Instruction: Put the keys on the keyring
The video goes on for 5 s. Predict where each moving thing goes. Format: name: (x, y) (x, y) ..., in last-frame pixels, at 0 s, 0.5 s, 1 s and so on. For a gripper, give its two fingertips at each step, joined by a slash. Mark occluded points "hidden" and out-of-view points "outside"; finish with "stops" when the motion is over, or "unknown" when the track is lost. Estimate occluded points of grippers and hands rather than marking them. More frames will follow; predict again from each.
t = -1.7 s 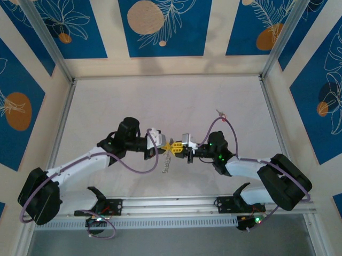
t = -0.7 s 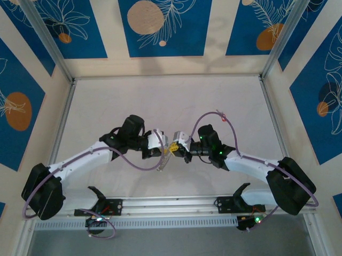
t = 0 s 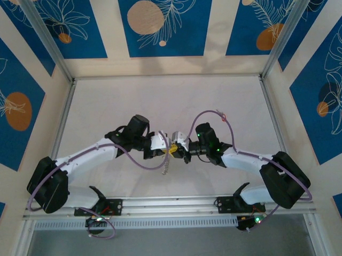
large metal keyring: (167, 158) (169, 158) (170, 159) (170, 159) (170, 161) (171, 161) (170, 161) (169, 162) (173, 163) stops
robot's right gripper: (168, 151)/(168, 151) (170, 152)/(170, 150) (174, 154)/(175, 149) (175, 156)/(175, 152) (173, 156)/(173, 153) (171, 156)/(171, 153) (171, 152)/(171, 152) (169, 154)/(169, 154) (170, 156)/(170, 155) (171, 155)/(172, 152) (172, 155)/(172, 150)

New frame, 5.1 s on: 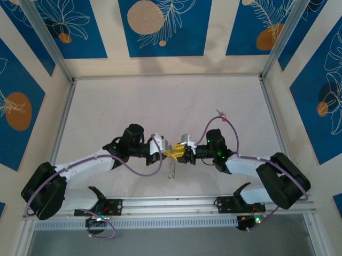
robot's right gripper: (172, 155)/(172, 150) (172, 154)/(172, 154) (172, 152)/(172, 152) (172, 152)/(172, 152) (171, 154)/(171, 153) (177, 151)/(178, 145) (215, 109)/(221, 110) (219, 108)/(225, 110) (220, 110)/(225, 111) stops

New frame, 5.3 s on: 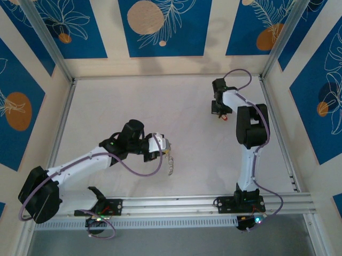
large metal keyring: (169, 158) (161, 159) (152, 160) (151, 163) (151, 164) (155, 166) (160, 165) (165, 165) (169, 164) (173, 163) (183, 150)
key with red tag: (222, 115) hidden hidden (168, 155) (164, 151) stops
robot's left gripper: (168, 150)/(168, 150) (156, 148)/(156, 148) (149, 152)/(149, 152) (147, 155)/(147, 155) (147, 155)/(147, 155) (154, 160)/(154, 160) (161, 159)/(161, 159) (164, 156)/(164, 156) (166, 157)/(166, 157) (165, 150)/(165, 160) (158, 133)/(165, 143)
robot's right gripper: (221, 112)/(221, 112) (198, 120)/(198, 120) (178, 144)/(178, 144) (169, 155)/(170, 154) (165, 149)/(169, 147) (171, 155)/(173, 151) (165, 160)/(165, 152) (166, 160)/(166, 155) (165, 159)/(165, 156) (169, 157)/(169, 157) (186, 143)/(186, 143)

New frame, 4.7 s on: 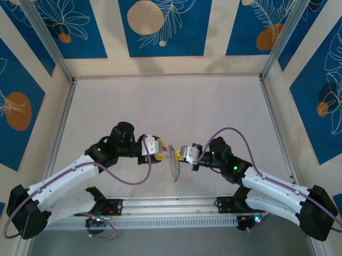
large metal keyring: (174, 163) (189, 142) (191, 139) (192, 139) (194, 140) (194, 140) (194, 139) (194, 138) (194, 140) (193, 141) (193, 144)
robot's left gripper: (164, 145)/(165, 156) (155, 133)/(164, 139) (161, 149)/(167, 152) (163, 153)/(169, 152) (163, 153)/(168, 151) (166, 147)/(172, 145) (166, 146)/(172, 144) (166, 149)/(171, 148) (166, 149)/(167, 149) (166, 143)/(166, 143) (159, 155)/(160, 155)
robot's right gripper: (176, 154)/(176, 154) (191, 141)/(191, 141) (201, 137)/(201, 136) (202, 134)/(203, 134) (202, 133)/(202, 133) (201, 133)/(201, 133) (201, 132)/(201, 132) (202, 132)/(202, 131) (202, 132)/(202, 132) (201, 133)/(201, 133) (198, 136)/(199, 136)

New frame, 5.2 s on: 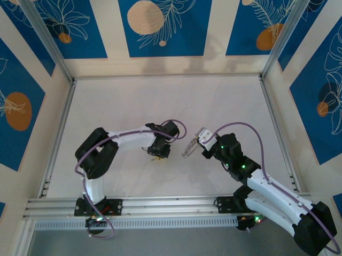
large metal keyring: (192, 145) (193, 144) (192, 144) (184, 153) (176, 165) (172, 170) (171, 170) (171, 169) (170, 169) (172, 169) (173, 167)
key with red tag: (159, 156) (158, 157) (158, 157) (164, 145) hidden (169, 158) stops
robot's left gripper: (160, 154)/(162, 155) (159, 156)/(160, 156) (159, 155)/(159, 155) (160, 143)/(160, 143) (164, 154)/(164, 154) (167, 158)/(167, 158) (167, 159)/(167, 159) (168, 160)/(168, 160) (166, 160)/(166, 160) (166, 160)/(166, 160) (168, 158)/(168, 159)
robot's right gripper: (198, 137)/(199, 137) (198, 137)/(199, 137) (198, 137)/(198, 137) (189, 142)/(189, 142) (180, 159)/(180, 158) (174, 163)/(174, 163) (172, 163)/(172, 163) (172, 161)/(172, 161) (172, 159)/(172, 159) stops

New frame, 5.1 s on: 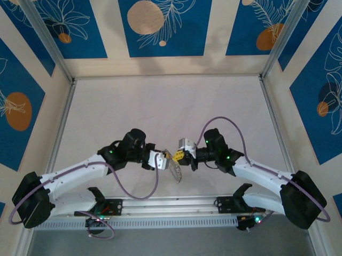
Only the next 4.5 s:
large metal keyring: (173, 166) (173, 161) (169, 161) (168, 161) (169, 161) (170, 161) (168, 160) (168, 160) stops
robot's left gripper: (168, 158)/(168, 158) (169, 153)/(168, 162) (163, 141)/(164, 150) (166, 145)/(167, 152) (168, 151)/(168, 151) (167, 149)/(167, 149) (166, 151)/(166, 151) (167, 150)/(167, 152) (169, 147)/(169, 150) (168, 148)/(168, 148)
robot's right gripper: (173, 158)/(173, 157) (174, 152)/(174, 152) (173, 151)/(174, 151) (171, 153)/(171, 152) (170, 151)/(170, 151) (169, 152)/(169, 149) (168, 152)/(169, 150) (169, 153)/(169, 152) (171, 151)/(171, 150) (172, 151)/(173, 148)

